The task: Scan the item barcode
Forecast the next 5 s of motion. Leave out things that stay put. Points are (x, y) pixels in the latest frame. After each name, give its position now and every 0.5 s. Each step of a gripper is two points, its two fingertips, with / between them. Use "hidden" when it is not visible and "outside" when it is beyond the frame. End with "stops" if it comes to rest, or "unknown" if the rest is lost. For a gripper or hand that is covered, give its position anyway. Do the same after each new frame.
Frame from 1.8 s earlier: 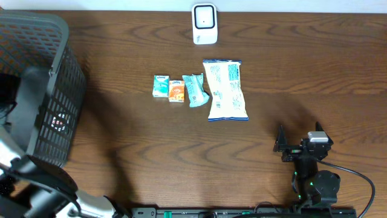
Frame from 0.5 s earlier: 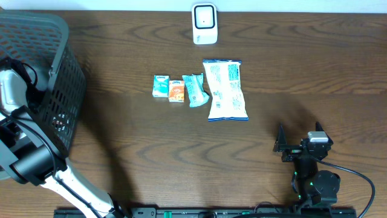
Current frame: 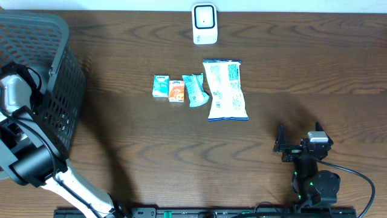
dark green packet with round label: (59, 122) (57, 121) hidden (112, 58) (125, 69) (138, 80) (140, 85) (141, 89) stops
robot's left gripper: (56, 133)/(64, 116) (49, 127)/(55, 111) outside (74, 59)/(86, 42) (133, 66)/(151, 62) (128, 77)/(146, 76) (122, 88)/(150, 86) (102, 84)/(134, 74) (101, 86)/(133, 75) stops
robot's right gripper: (280, 124)/(313, 123) (280, 124)/(313, 123) (280, 124)/(313, 123) (280, 124)/(313, 123) (280, 124)/(313, 123) (280, 124)/(313, 123) (280, 124)/(313, 123) (280, 124)/(313, 123) (280, 124)/(313, 123) (276, 121)/(308, 116) (321, 138)/(365, 126)

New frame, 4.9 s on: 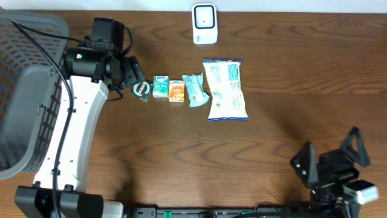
large snack bag: (226, 90) (226, 90) (226, 90) (224, 90) (223, 91) (221, 91) (252, 92) (282, 91) (281, 90) (280, 90) (273, 88)
robot's right gripper: (313, 141)/(355, 128) (304, 76)/(360, 54) (254, 49)/(278, 30) (236, 70)/(254, 68) (230, 84)/(248, 87) (222, 91)/(222, 91) (250, 79)/(250, 79) (272, 72)/(272, 72) (278, 74)/(307, 80) (281, 82)/(299, 93) (271, 88)/(271, 88)

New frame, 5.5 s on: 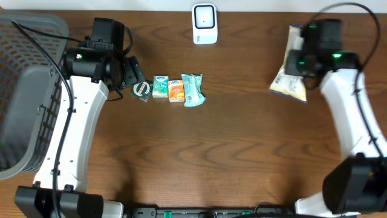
large snack bag: (293, 64) (269, 75) (257, 82) (268, 83) (279, 84) (278, 83) (276, 82) (280, 72) (259, 80) (244, 89) (244, 89)
robot's right gripper: (293, 64)/(293, 64) (265, 83)/(266, 83) (219, 82)/(242, 72) (274, 61)/(288, 60) (285, 70)/(311, 72) (278, 77)/(288, 82) (273, 80)/(273, 80) (291, 60)/(291, 60) (253, 86)/(261, 84) (224, 73)/(250, 63) (244, 82)/(268, 81)

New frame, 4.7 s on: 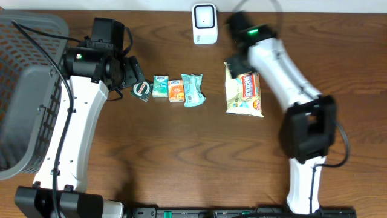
large snack bag: (244, 89) (242, 88) (231, 72) (221, 21) (221, 15) (279, 29) (353, 56) (371, 61) stops
robot's right gripper: (239, 72)/(267, 65) (240, 91)/(255, 90) (235, 65)/(235, 65) (221, 8)/(221, 8) (216, 9)/(216, 9) (309, 16)/(309, 16) (364, 50)/(384, 62) (281, 46)/(294, 54) (202, 73)/(218, 74) (185, 88)/(203, 89) (185, 86)/(200, 87)

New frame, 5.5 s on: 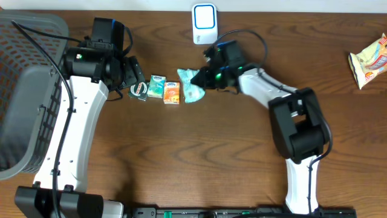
light teal wipes packet: (192, 85) (224, 47) (204, 41) (214, 45) (226, 57) (242, 75) (235, 83) (226, 59) (216, 34) (209, 21) (204, 12)
robot's right gripper: (193, 81)/(193, 81) (226, 42)/(226, 42) (209, 38)/(209, 38) (213, 39)/(213, 39) (231, 55)/(231, 55) (246, 81)/(247, 80) (206, 69)/(227, 59) (225, 88)/(239, 83) (219, 48)/(221, 48) (204, 0)/outside outside

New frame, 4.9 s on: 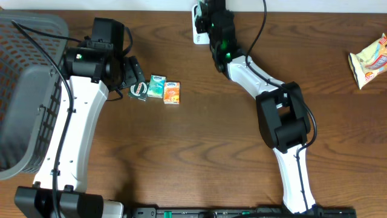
light teal wipes packet: (204, 12) hidden hidden hidden hidden (235, 22) (282, 36) (328, 50) (347, 55) stops
orange tissue pack: (172, 93) (172, 93) (172, 93) (172, 93) (172, 93) (172, 93) (172, 93) (172, 93) (172, 93) (172, 93) (182, 94)
robot's right gripper: (203, 2)/(205, 1) (207, 5)/(209, 5) (204, 7)/(207, 7) outside (207, 13)/(209, 12) outside (333, 33)/(352, 35) (311, 41)/(334, 47) (216, 55)/(233, 56) (175, 91)/(188, 90) (183, 93)/(189, 92)

